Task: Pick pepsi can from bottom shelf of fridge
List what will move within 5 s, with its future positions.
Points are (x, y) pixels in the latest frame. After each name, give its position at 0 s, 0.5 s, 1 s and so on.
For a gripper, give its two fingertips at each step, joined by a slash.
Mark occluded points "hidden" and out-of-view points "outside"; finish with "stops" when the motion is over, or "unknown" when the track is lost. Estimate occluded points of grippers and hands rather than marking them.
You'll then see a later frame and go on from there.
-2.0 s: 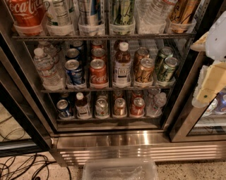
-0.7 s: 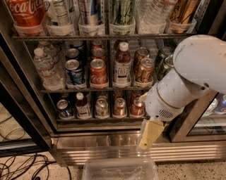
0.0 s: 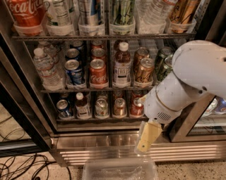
robot gripper: (138, 101)/(140, 153) (128, 123)/(127, 172) (117, 139)/(114, 179) (115, 135)/(111, 179) (113, 136)/(108, 179) (103, 135)/(94, 179) (94, 127)/(80, 170) (88, 124)/(73, 165) (86, 124)/(69, 165) (78, 123)/(59, 161) (74, 121)/(50, 156)

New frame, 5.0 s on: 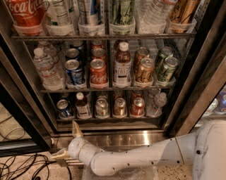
robot gripper: (74, 121)/(50, 156) (73, 121)/(45, 154) (77, 121)/(44, 149) (83, 121)/(49, 145) (84, 121)/(50, 141) (82, 120)/(49, 137) (81, 118)/(48, 134) (75, 116)/(52, 125) (72, 114)/(53, 121) (71, 113)/(53, 119) (70, 112)/(53, 117)

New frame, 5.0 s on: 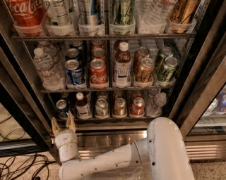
robot gripper: (70, 112)/(53, 117) (72, 110)/(53, 116) (74, 108)/(53, 115) (74, 106)/(55, 112) (73, 105)/(57, 111) (73, 105)/(56, 111) (72, 104)/(56, 110) (72, 104)/(56, 110) (71, 104)/(56, 111) (70, 104)/(55, 110) (67, 102)/(52, 109)

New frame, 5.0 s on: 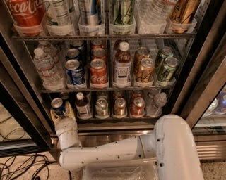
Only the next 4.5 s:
blue Pepsi can: (60, 108) (63, 109) (67, 112) (72, 116) (77, 120) (78, 119) (84, 118) (92, 119) (97, 121) (101, 121)
blue Pepsi can: (66, 99) (66, 103) (65, 106) (65, 107) stops
robot gripper: (67, 102)/(52, 109) (70, 103)/(54, 111) (75, 106)/(58, 114) (79, 110)/(62, 118) (84, 114)/(67, 123) (86, 113)/(69, 122) (91, 112)/(74, 122) (99, 112)/(82, 122) (105, 112)/(88, 124) (109, 112)/(92, 125)

